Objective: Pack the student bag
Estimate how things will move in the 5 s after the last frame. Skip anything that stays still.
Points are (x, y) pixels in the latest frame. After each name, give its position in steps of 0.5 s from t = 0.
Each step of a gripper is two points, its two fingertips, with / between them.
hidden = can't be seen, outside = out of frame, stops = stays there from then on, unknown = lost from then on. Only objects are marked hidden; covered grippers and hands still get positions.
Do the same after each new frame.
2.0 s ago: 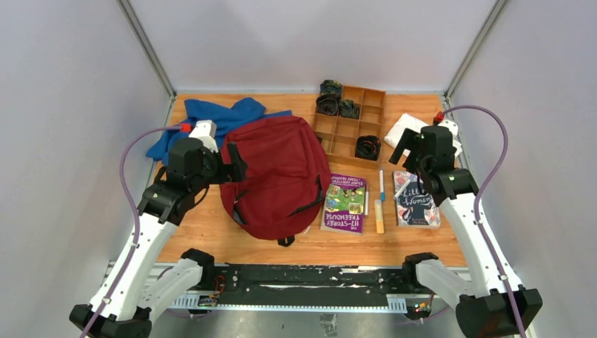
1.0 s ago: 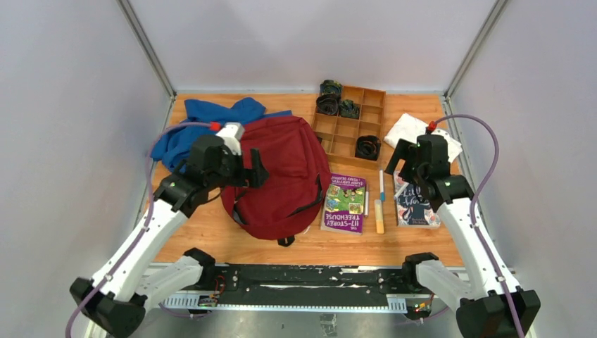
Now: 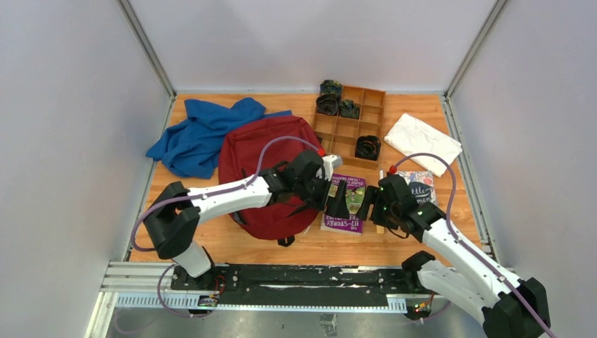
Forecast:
robot's left gripper: (330, 209)/(349, 217) (323, 211)/(341, 216) (324, 218)/(337, 220) (326, 217)/(338, 219) (327, 216)/(335, 217) (329, 214)/(335, 214) (335, 200)/(335, 200) (323, 202)/(344, 211) stops
robot's right gripper: (358, 214)/(377, 220) (365, 204)/(380, 209) (362, 202)/(379, 208) (357, 218)/(370, 223) (355, 217)/(363, 221) (351, 216)/(366, 223) (353, 200)/(372, 206) (351, 218)/(369, 226) (350, 217)/(366, 225) stops

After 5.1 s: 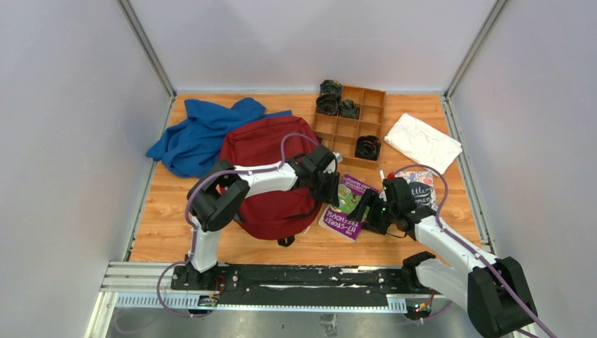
purple paperback book: (348, 207) (348, 208) (339, 204) (329, 199) (330, 194) (335, 192) (339, 191) (342, 189) (348, 187) (356, 194) (364, 202)
robot's left gripper: (335, 206)/(340, 206) (339, 203)/(340, 203) (329, 194)/(331, 195) (319, 190)/(320, 192) (317, 178)/(317, 180) (321, 181)/(321, 184) (324, 187)/(324, 189) (303, 155)/(319, 167) (302, 179)/(314, 173) (286, 186)/(307, 195) (292, 212)/(300, 217)
robot's right gripper: (347, 218)/(362, 227) (347, 218)/(362, 227) (358, 183)/(374, 189) (356, 194)/(370, 196) (354, 202)/(366, 204) (353, 186)/(358, 186) (348, 189)/(349, 189) (352, 191)/(355, 194) (359, 175)/(360, 178) (381, 186)/(383, 190) (383, 199)/(385, 204)

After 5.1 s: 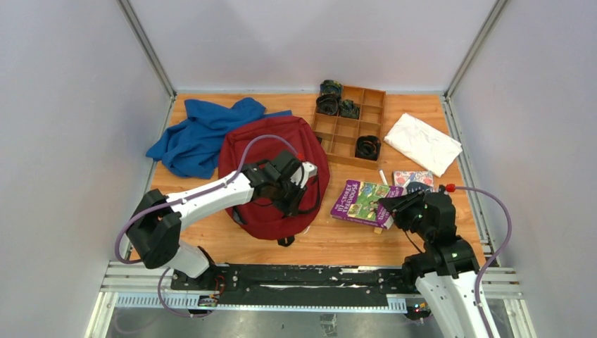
purple paperback book: (367, 204) (361, 204) (349, 201) (334, 197) (321, 185) hidden hidden hidden hidden hidden hidden
red backpack: (275, 177) (276, 178) (282, 181) (289, 185) stops
robot's left gripper: (295, 213)/(298, 215) (297, 199)/(297, 199) (308, 146)/(308, 146) (309, 135)/(309, 135) (305, 140)/(305, 140) (308, 140)/(308, 140) (312, 142)/(312, 142) (314, 142)/(314, 142) (313, 143)/(313, 143) stops
robot's right gripper: (381, 200)/(383, 204) (376, 200)/(378, 205) (374, 180)/(377, 183) (346, 190)/(350, 193) (330, 179)/(333, 183) (303, 165)/(306, 168) (299, 162)/(302, 166) (301, 162)/(304, 166) (287, 169)/(292, 174) (282, 186)/(298, 195) (293, 199)/(293, 199)

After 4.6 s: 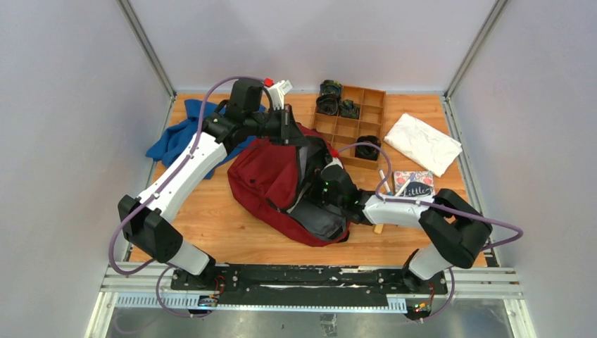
floral Little Women book: (416, 199) (416, 199) (416, 199) (416, 199) (416, 199) (416, 199) (416, 199) (416, 199) (416, 199) (409, 195) (402, 192)
yellow highlighter: (382, 218) (382, 218) (382, 218) (382, 218) (382, 218) (382, 218) (382, 218) (382, 218) (381, 217) (374, 215) (368, 212)
thin white pen: hidden hidden hidden (377, 208) (377, 208) (377, 208) (377, 208) (377, 208) (376, 208) (370, 206) (364, 205)
robot's left gripper: (308, 143)/(308, 143) (310, 144)/(310, 144) (311, 148)/(311, 148) (308, 150)/(308, 150) (305, 148)/(305, 148) (304, 150)/(304, 150) stops
robot's right gripper: (283, 188)/(299, 196) (293, 200)/(293, 200) (306, 192)/(306, 192) (327, 180)/(339, 184) (398, 191)/(412, 200) (402, 180)/(411, 185) (397, 183)/(399, 185) (387, 182)/(404, 189) (422, 194)/(438, 211) (410, 193)/(421, 206) (403, 196)/(411, 207)

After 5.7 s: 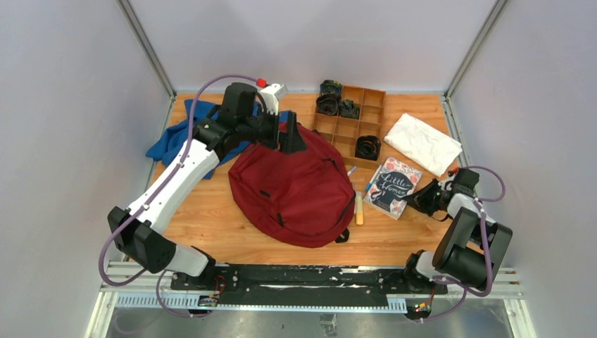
floral Little Women book: (393, 188) (399, 192) (399, 194) (398, 195) (397, 195) (399, 190) (400, 185) (404, 186) (405, 189) (404, 192) (401, 198)
robot's left gripper: (287, 141)/(307, 148) (328, 169)/(347, 175) (333, 166)/(352, 171) (342, 160)/(358, 160) (357, 187)/(374, 187) (368, 193)/(385, 187) (380, 197)/(393, 184) (388, 208)/(399, 194) (382, 211)/(394, 196) stops
robot's right gripper: (405, 201)/(405, 201) (412, 196)/(412, 197) (421, 191)/(421, 191) (419, 180)/(419, 181) (417, 185)/(417, 185) (418, 180)/(418, 180) (417, 173)/(417, 173) (417, 168)/(417, 168) (415, 171)/(415, 171) (415, 172)/(415, 172) (408, 189)/(408, 189)

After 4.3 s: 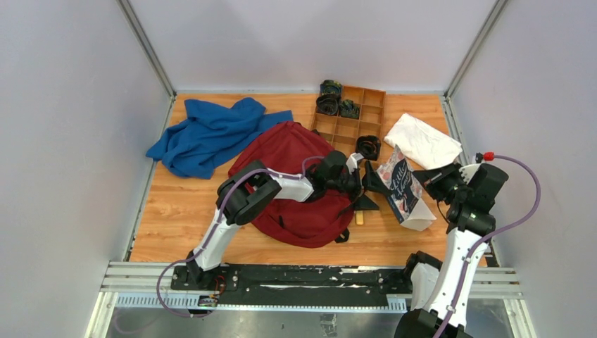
floral Little Women book: (405, 190) (402, 196) (401, 201) (404, 202) (406, 202) (405, 201) (403, 200) (400, 200) (398, 198) (390, 176) (364, 138)
robot's left gripper: (379, 208)/(391, 193) (380, 206)/(391, 192) (379, 208)/(391, 194) (382, 205)/(393, 192) (383, 204)/(395, 190) (383, 204)/(395, 191) (384, 204)/(395, 191) (385, 205)/(397, 193) (388, 205)/(391, 202) (393, 185)/(396, 183) (353, 141)/(356, 139)
robot's right gripper: (414, 172)/(414, 172) (408, 187)/(408, 187) (411, 195)/(411, 195) (409, 199)/(416, 216) (419, 195)/(430, 213) (426, 191)/(438, 211) (413, 184)/(421, 202) (406, 188)/(410, 201) (405, 188)/(409, 205) (419, 169)/(428, 190) (406, 156)/(410, 175)

